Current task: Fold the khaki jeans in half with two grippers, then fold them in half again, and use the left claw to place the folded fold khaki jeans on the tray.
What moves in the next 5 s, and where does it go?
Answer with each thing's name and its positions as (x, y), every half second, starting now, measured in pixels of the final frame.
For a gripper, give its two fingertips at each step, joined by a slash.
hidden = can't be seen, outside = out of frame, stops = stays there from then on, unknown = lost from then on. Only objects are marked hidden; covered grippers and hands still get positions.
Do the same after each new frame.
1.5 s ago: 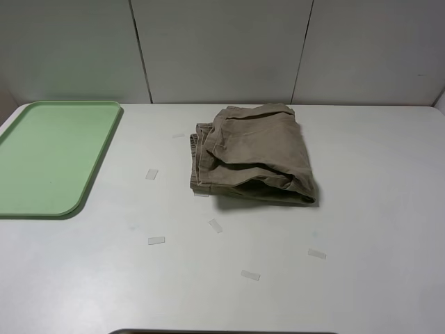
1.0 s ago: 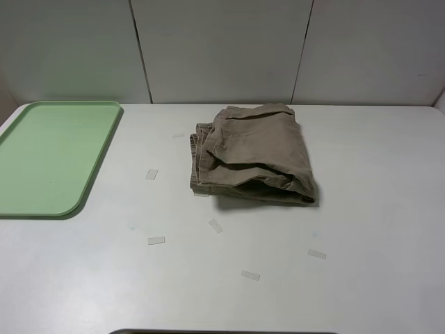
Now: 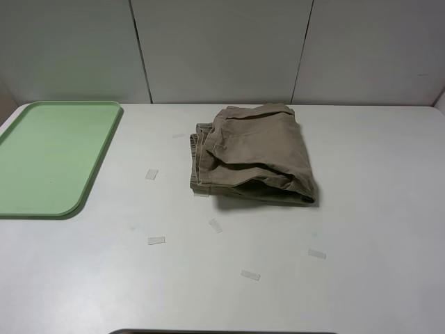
left black gripper: outside outside outside outside outside outside outside outside outside (166, 111)/(135, 138) (177, 117)/(149, 143)

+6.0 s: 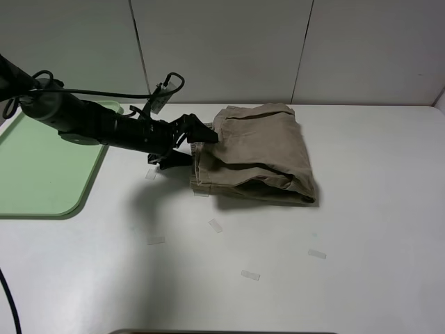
folded khaki jeans: (253, 154) (262, 154) (265, 155) (254, 162) (193, 165) (139, 158) (85, 150) (55, 147) (48, 148) (47, 153) (47, 156)
left black gripper: (218, 138)/(197, 161) (223, 149)/(212, 161) (222, 157)/(218, 162) (210, 160)/(206, 165) (149, 155)/(145, 159) (91, 144)/(87, 148) (33, 132)/(29, 137) (5, 126)/(3, 131) (2, 127)/(0, 133) (14, 130)/(0, 139) outside

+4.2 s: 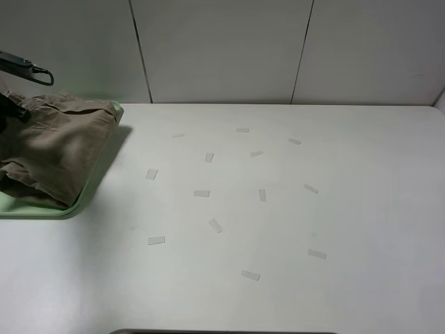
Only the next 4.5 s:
left black gripper: (3, 130)/(0, 136) (24, 129)/(0, 143) outside outside outside outside outside outside outside outside

